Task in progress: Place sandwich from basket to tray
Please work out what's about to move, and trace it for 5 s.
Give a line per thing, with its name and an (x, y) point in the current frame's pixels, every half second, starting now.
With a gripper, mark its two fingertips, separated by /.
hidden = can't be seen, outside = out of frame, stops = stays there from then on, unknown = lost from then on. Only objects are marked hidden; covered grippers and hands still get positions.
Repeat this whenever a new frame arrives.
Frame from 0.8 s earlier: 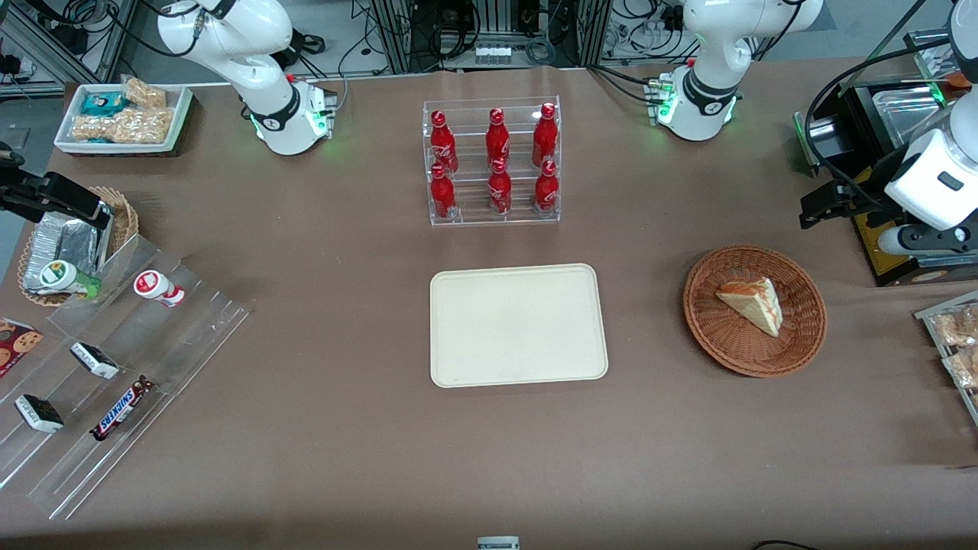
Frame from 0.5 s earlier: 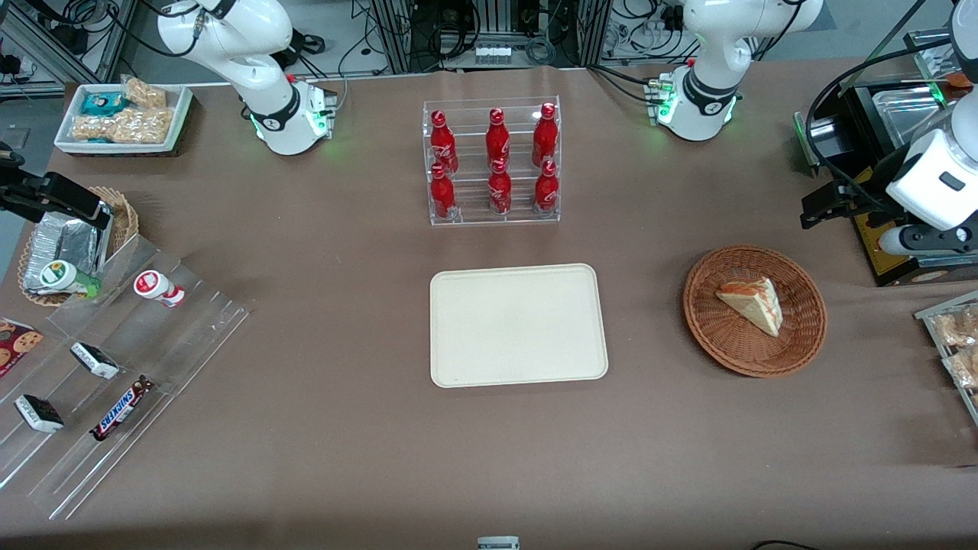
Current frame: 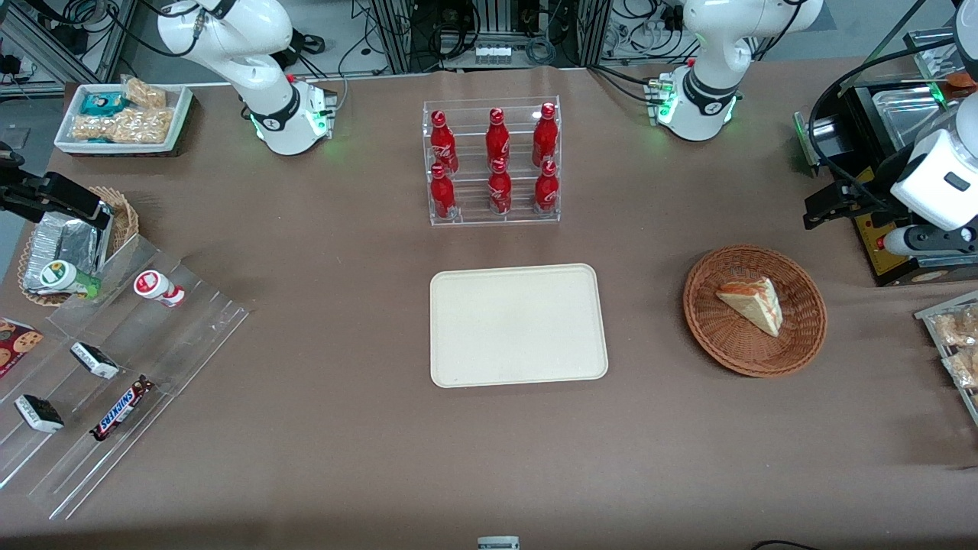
triangular sandwich: (753, 304) (753, 304) (753, 304) (753, 304) (753, 304) (753, 304) (747, 308) (670, 315) (593, 323) (525, 326) (515, 325)
gripper: (809, 223)/(871, 221) (790, 235)/(848, 233) (762, 270)/(811, 266) (754, 282)/(794, 265) (773, 300)/(796, 268) (755, 312)/(766, 277) (755, 306)/(760, 290) (736, 307)/(742, 298) (602, 307)/(608, 303) (514, 306)/(520, 303) (509, 306)/(515, 304)

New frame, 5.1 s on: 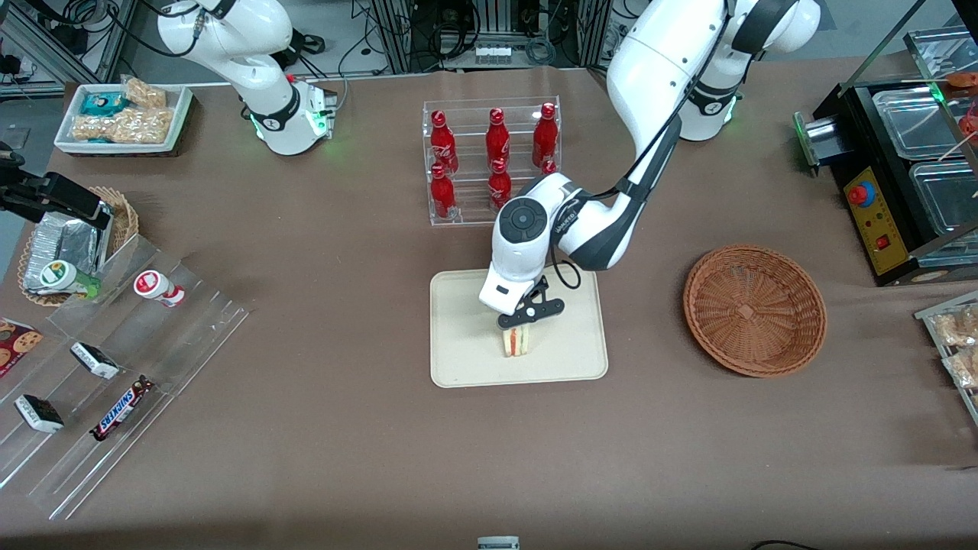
gripper: (511, 307)/(516, 305) (498, 311)/(524, 303) (502, 303)/(546, 289) (572, 321)/(615, 303) (687, 301)/(735, 285) (774, 259)/(828, 248) (824, 234)/(885, 226) (828, 247)/(893, 244) (810, 233)/(872, 232) (807, 232)/(869, 232) (802, 231)/(865, 232)

